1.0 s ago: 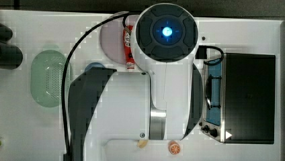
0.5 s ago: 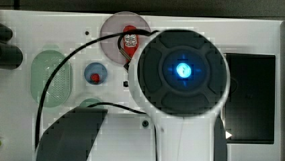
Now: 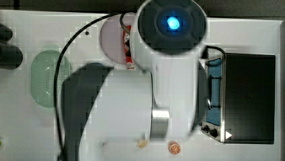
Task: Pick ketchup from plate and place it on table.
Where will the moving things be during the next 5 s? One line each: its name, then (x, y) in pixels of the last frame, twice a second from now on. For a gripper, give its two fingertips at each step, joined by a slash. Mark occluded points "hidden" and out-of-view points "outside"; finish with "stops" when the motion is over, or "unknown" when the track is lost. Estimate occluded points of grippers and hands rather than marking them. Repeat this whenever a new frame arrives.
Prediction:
red ketchup bottle: (130, 44) (130, 44) hidden hidden hidden hidden hidden hidden (148, 45) (155, 79) (151, 92)
gripper: (160, 76)/(138, 55) (153, 67)/(135, 52) (149, 55)/(130, 48) (142, 53)/(124, 51) (139, 49)/(121, 48) (137, 45)/(124, 45) (136, 46)/(123, 44) (141, 45)/(126, 42) (164, 56)/(145, 51) (165, 88)/(150, 84) (157, 98)/(144, 95)

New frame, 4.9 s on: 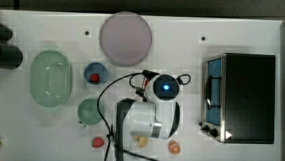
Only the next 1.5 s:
gripper: (158, 98)/(145, 94) (159, 100)/(142, 95) (159, 101)/(140, 93) (167, 91)/(142, 72)

